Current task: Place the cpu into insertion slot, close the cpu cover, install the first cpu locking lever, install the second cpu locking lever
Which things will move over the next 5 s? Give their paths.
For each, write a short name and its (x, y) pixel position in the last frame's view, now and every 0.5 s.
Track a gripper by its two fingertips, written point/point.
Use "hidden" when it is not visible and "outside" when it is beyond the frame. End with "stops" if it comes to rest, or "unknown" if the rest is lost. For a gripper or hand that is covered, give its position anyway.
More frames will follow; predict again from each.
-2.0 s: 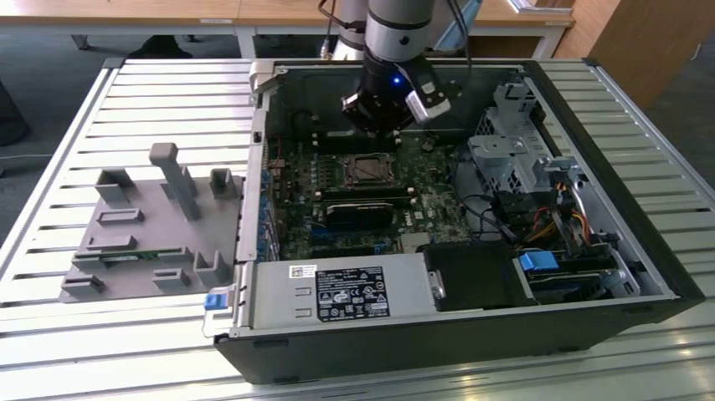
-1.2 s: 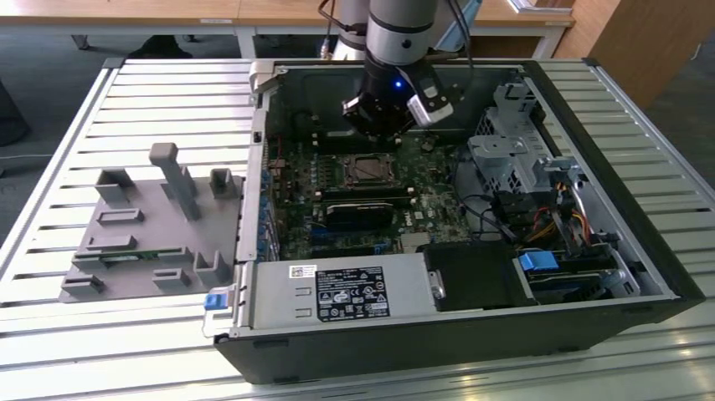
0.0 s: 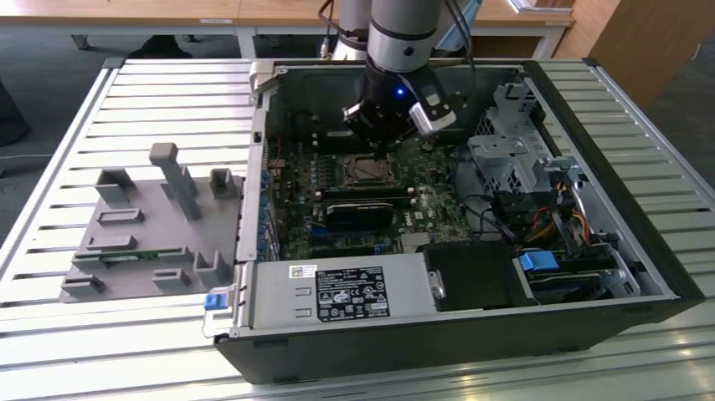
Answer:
gripper: (379, 163)/(378, 163) (380, 167)/(379, 167) (380, 171)/(380, 171) (380, 168)/(379, 168) (380, 171)/(380, 171) (381, 174)/(381, 174) (382, 178)/(381, 178) (376, 180)/(375, 180) (370, 182)/(370, 182) stops

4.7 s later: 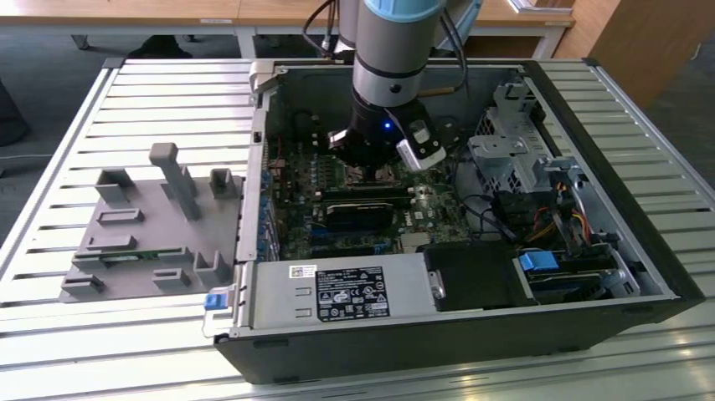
gripper: (368, 185)/(368, 185) (365, 187)/(365, 187) (361, 189)/(361, 189) (360, 189)/(359, 189) (358, 189)/(358, 189) (356, 189)/(356, 190) (355, 191)/(354, 191) (353, 192)/(353, 192) stops

